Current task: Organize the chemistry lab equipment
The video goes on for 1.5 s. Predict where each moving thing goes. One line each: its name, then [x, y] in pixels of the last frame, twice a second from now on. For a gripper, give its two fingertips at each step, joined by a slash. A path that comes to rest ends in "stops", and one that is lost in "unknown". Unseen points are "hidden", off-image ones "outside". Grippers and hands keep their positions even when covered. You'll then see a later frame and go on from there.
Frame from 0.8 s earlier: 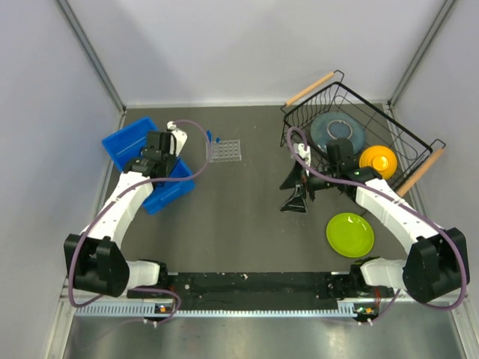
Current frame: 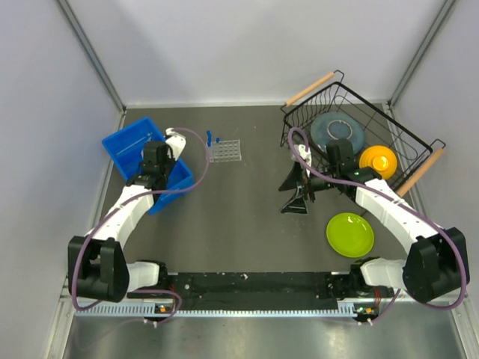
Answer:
robot's left gripper: [157, 168]/[157, 168] [155, 180]/[160, 182] [148, 177]/[165, 184] [150, 160]/[178, 164]
robot's right gripper: [279, 209]/[279, 189] [280, 209]/[280, 189] [280, 209]/[280, 189] [307, 162]/[325, 143]

